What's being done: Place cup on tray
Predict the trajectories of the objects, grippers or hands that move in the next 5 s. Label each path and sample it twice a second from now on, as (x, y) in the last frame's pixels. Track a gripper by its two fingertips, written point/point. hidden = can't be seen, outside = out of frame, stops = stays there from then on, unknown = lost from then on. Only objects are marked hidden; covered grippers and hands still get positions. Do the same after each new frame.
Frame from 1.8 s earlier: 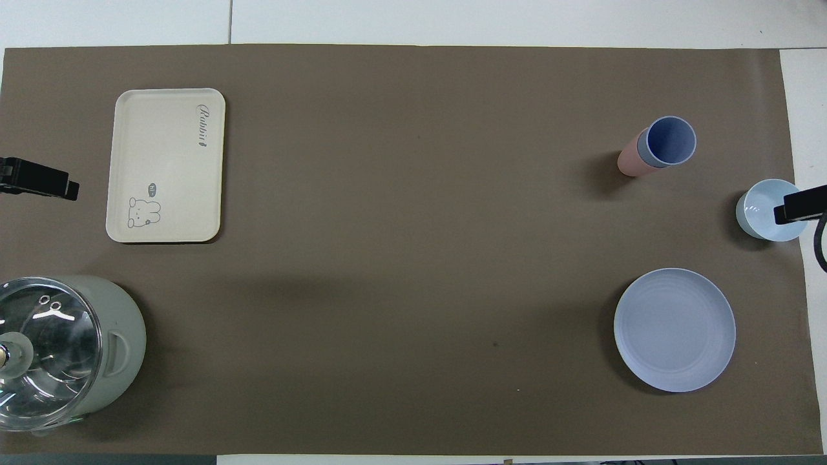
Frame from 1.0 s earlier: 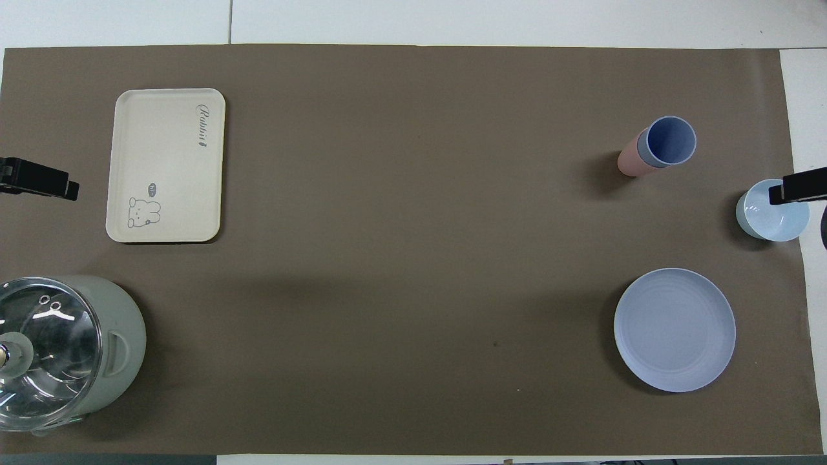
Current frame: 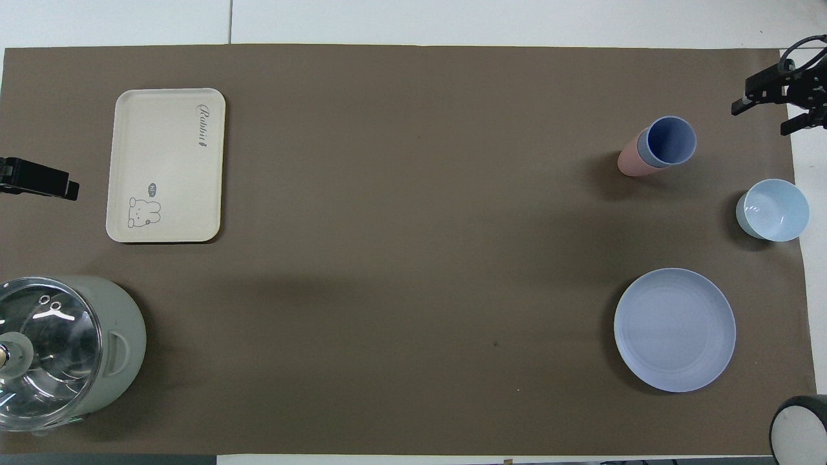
robot's right gripper: (780, 128)/(734, 110) (752, 132)/(712, 108) (734, 116)/(703, 80) (690, 140)/(662, 106) (678, 146)/(652, 110) (673, 154)/(647, 117) (659, 158)/(634, 121) (656, 168)/(630, 131) (654, 170)/(631, 136) (646, 168)/(627, 138) (643, 167)/(626, 133)

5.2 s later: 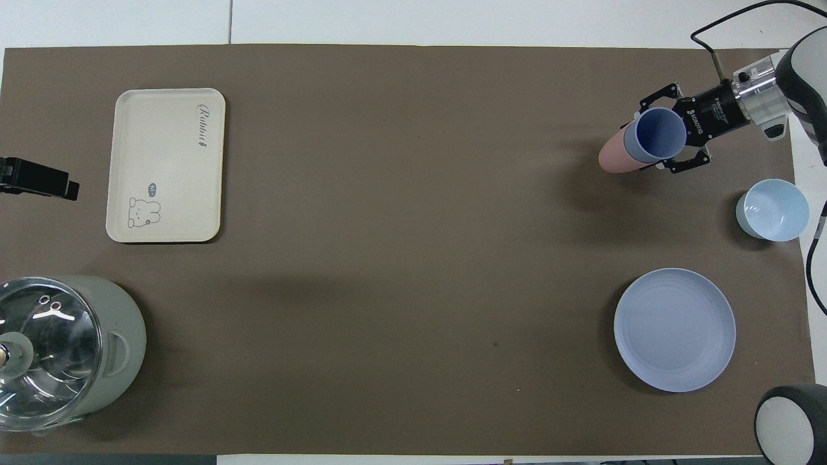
blue cup: (649, 138) (577, 151) (507, 166) (404, 179) (349, 197) (343, 199) (340, 198) (340, 195) (329, 187) (311, 182) (217, 151)
pink cup: (633, 147) (562, 160) (496, 176) (401, 190) (350, 204) (345, 206) (343, 204) (342, 203) (349, 197) (366, 189) (470, 167)
robot's left gripper: (66, 190)/outside (66, 190)/outside (66, 190)/outside (92, 184)/(20, 187) (258, 160)/(190, 183) (324, 167)/(263, 189) (332, 185)/(290, 199) (319, 193)/(311, 196) (312, 195)/(309, 196) (294, 192)/(290, 193) (190, 158)/(186, 160)
robot's right gripper: (636, 166)/(619, 130) (567, 183)/(553, 144) (498, 201)/(488, 159) (403, 214)/(400, 170) (353, 236)/(351, 191) (354, 233)/(353, 189) (353, 231)/(352, 186) (351, 231)/(351, 186) (351, 229)/(351, 184) (359, 226)/(360, 181) (465, 191)/(463, 148)

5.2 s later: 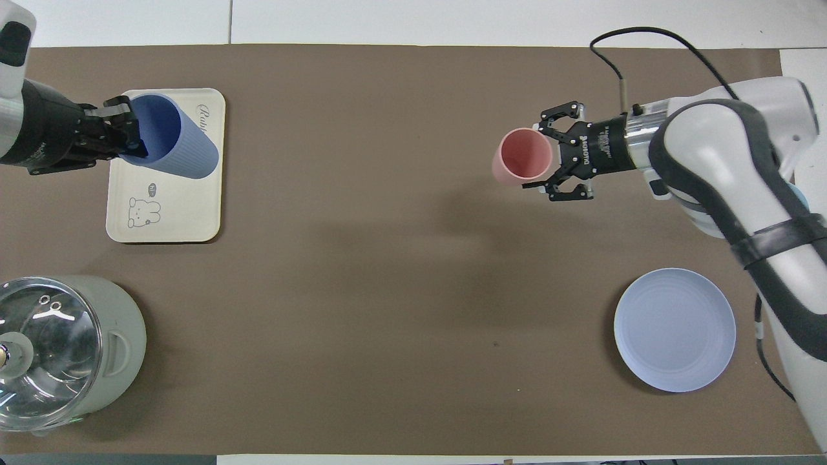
blue cup: (171, 136) (140, 154) (144, 169) stops
pink cup: (522, 156) (613, 168) (649, 177) (655, 172) (658, 163) stops
robot's left gripper: (142, 148)/(139, 149) (103, 156)/(100, 157) (119, 177)/(117, 178) (127, 170)/(125, 170) (140, 163)/(111, 170) (132, 170)/(73, 169) (114, 187)/(46, 181) (65, 196)/outside (81, 189)/(11, 191) stops
robot's right gripper: (521, 184)/(517, 141) (618, 196)/(611, 155) (655, 200)/(645, 163) (664, 193)/(652, 158) (666, 181)/(654, 146) (664, 182)/(651, 147) (672, 182)/(656, 139) (705, 174)/(687, 127) (758, 161)/(718, 116) (808, 192)/(753, 146) outside/(784, 224)

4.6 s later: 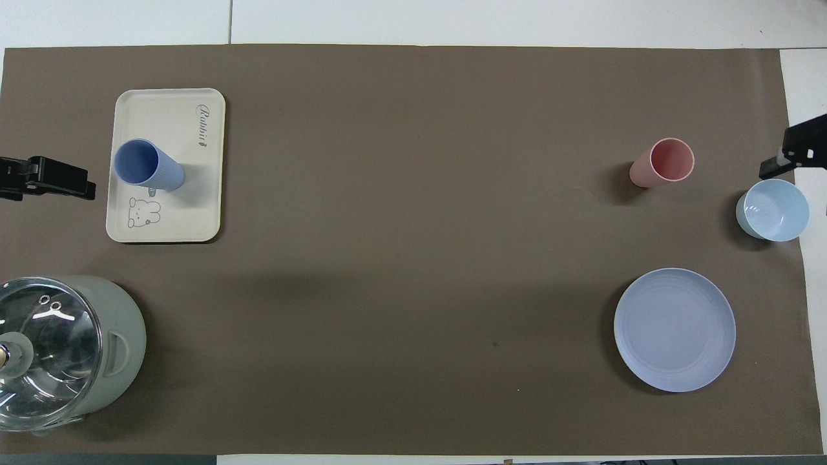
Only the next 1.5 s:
robot's right gripper: (826, 206)/(764, 170) outside/(778, 223) (809, 225)/(741, 216) (813, 220)/(744, 212)

